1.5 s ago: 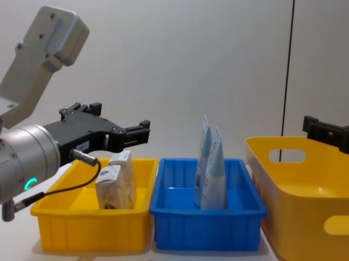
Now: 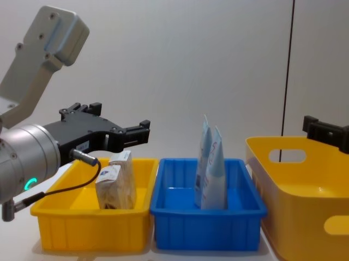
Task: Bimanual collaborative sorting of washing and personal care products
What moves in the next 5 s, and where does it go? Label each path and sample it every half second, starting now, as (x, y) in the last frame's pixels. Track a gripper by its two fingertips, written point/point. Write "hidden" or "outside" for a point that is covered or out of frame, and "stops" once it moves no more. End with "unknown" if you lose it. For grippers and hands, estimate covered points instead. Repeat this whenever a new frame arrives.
white floral-patterned carton: (112, 196) (112, 196) (112, 196) (112, 196) (112, 196) (112, 196) (112, 196) (112, 196) (111, 195) (107, 195) (103, 195)
left gripper: (97, 108)/(146, 127) (92, 116)/(141, 134) (88, 124)/(137, 142) (84, 135)/(132, 150) (80, 150)/(128, 160) (81, 160)/(128, 168) (83, 170)/(128, 176) (82, 178)/(127, 182) (81, 185)/(123, 187) (86, 186)/(118, 188) (91, 187)/(113, 189)

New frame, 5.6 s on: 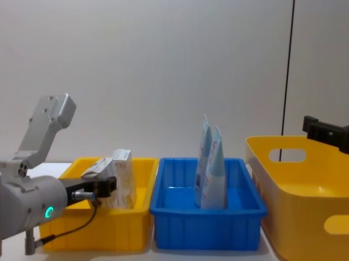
white floral-patterned carton: (103, 188) (111, 151) (126, 121) (145, 96) (169, 85) (194, 90) (212, 117) (230, 143) (242, 161) (243, 165) (244, 166)
left gripper: (93, 181)/(112, 183) (100, 143)/(119, 145) (114, 112)/(132, 114) (134, 86)/(151, 88) (157, 74)/(172, 77) (181, 76)/(194, 81) (197, 95)/(209, 106) (214, 113)/(224, 132) (225, 127)/(235, 150) (226, 131)/(236, 154) (226, 132)/(236, 155)

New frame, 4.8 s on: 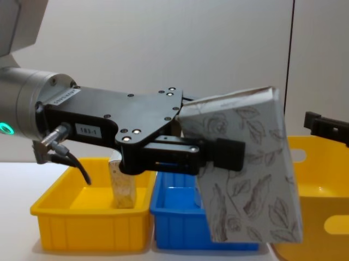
right gripper: (310, 120)/(348, 111) outside outside outside outside outside outside (308, 222)/(308, 166) (284, 216)/(286, 168) (260, 209)/(265, 170) (236, 203)/(244, 172)

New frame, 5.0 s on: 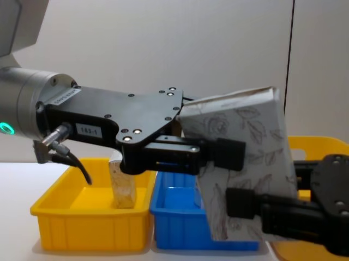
white floral-patterned carton: (244, 166) (245, 167) (253, 167) (277, 156) (307, 130) (337, 104) (348, 80) (348, 72) (342, 80) (338, 92) (338, 150)
left gripper: (226, 132)/(236, 155) (225, 123)/(232, 164) (220, 114)/(227, 167) (214, 103)/(222, 156) (211, 96)/(222, 135) (207, 89)/(221, 114) (206, 86)/(223, 105) stops
right gripper: (236, 203)/(244, 172) (236, 203)/(244, 173) (244, 202)/(251, 174) (269, 187)/(274, 164) (302, 157)/(305, 141) (336, 126)/(337, 118) (348, 99)/(348, 95) (344, 88)/(348, 86) (331, 94)/(345, 93) (326, 107)/(345, 105) (323, 112)/(348, 111)

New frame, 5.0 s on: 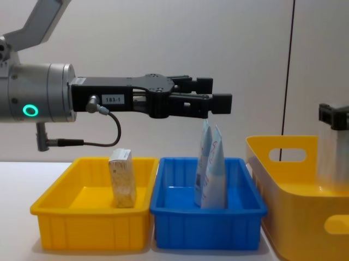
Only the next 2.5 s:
white floral-patterned carton: (338, 150) (347, 206) stops
right gripper: (323, 112)/(348, 111) (314, 115)/(348, 111) (309, 115)/(348, 111) (305, 116)/(348, 110) (299, 121)/(345, 115) (292, 127)/(336, 118)

